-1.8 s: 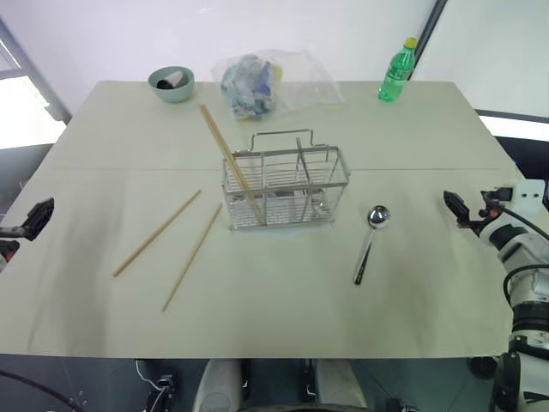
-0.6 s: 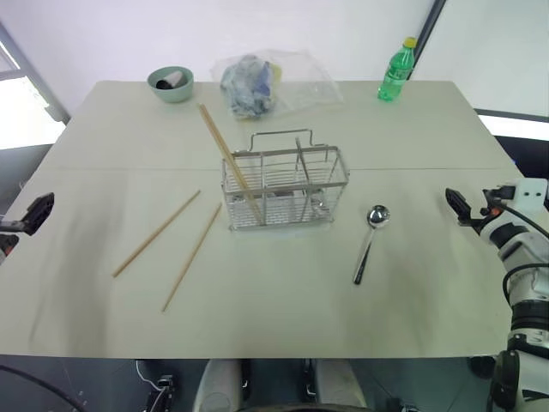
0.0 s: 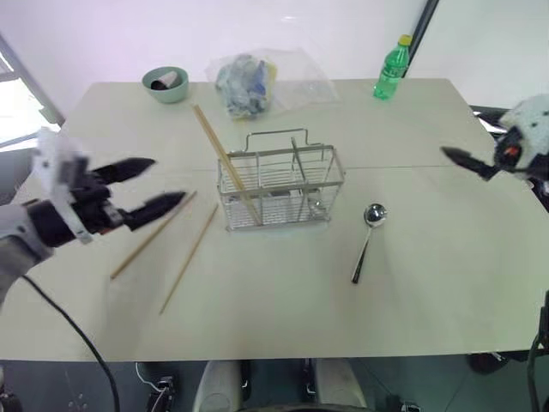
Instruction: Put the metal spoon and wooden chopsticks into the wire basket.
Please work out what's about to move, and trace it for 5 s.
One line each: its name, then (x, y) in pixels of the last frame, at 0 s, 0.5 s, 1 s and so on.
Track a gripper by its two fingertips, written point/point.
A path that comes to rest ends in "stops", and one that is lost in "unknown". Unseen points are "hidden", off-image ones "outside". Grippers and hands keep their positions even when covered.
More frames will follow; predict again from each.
metal spoon: (370, 242) (370, 242) (370, 242) (370, 242) (369, 245) (368, 248) (369, 125) (342, 101) (330, 136) (331, 169) (332, 171)
left gripper: (156, 161)/(186, 193) (228, 206)/(239, 253) (229, 203)/(241, 250) (229, 201)/(242, 247) (227, 192)/(241, 237) (224, 182)/(240, 227) (211, 151)/(229, 193) (209, 135)/(229, 175) (198, 117)/(222, 155) (160, 129)/(191, 155) (154, 174)/(183, 193)
right gripper: (441, 148)/(474, 115) (401, 215)/(431, 245) (376, 224)/(408, 245) (350, 232)/(386, 245) (355, 237)/(377, 245) (363, 244)/(370, 248) (359, 152)/(361, 155) (333, 118)/(333, 122) (341, 91)/(330, 104) (364, 111)/(367, 147) (374, 130)/(387, 175)

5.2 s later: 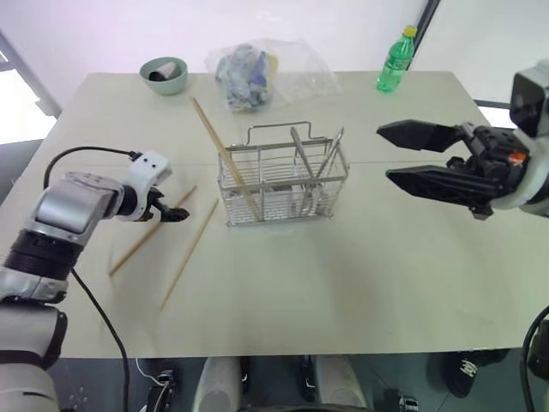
wooden chopstick: (155, 233) (159, 229) (170, 125) (226, 58) (264, 76) (269, 149) stops
wooden chopstick: (192, 257) (192, 257) (192, 257) (192, 257) (192, 257) (192, 257) (192, 257) (192, 257) (192, 257) (189, 251) (177, 227)
left gripper: (165, 195)/(190, 215) (185, 200)/(192, 207) (170, 90)/(174, 93) (212, 0)/(217, 0) (268, 20)/(274, 21) (248, 30)/(288, 33) (160, 84)/(183, 90) (184, 181)/(210, 191) (208, 209)/(234, 218) (203, 205)/(218, 211) (185, 183)/(190, 185)
right gripper: (376, 130)/(385, 173) (378, 131)/(384, 173) (381, 142)/(386, 180) (383, 154)/(383, 191) (389, 144)/(383, 178) (396, 130)/(389, 161) (393, 136)/(387, 169) (388, 133)/(381, 165) (389, 130)/(381, 160) (391, 129)/(382, 157) (393, 127)/(383, 154)

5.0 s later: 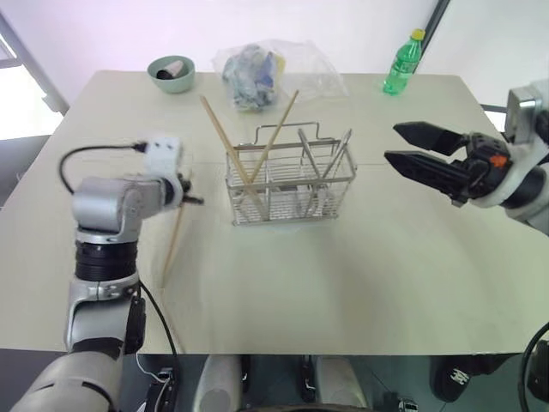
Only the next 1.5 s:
wooden chopstick: (177, 227) (218, 165) (259, 102) (271, 136)
left gripper: (185, 183)/(190, 185) (225, 116)/(230, 119) (264, 49)/(270, 52) (274, 39)/(294, 44)
right gripper: (393, 127)/(383, 154) (397, 125)/(386, 150) (401, 122)/(388, 146) (404, 120)/(391, 142)

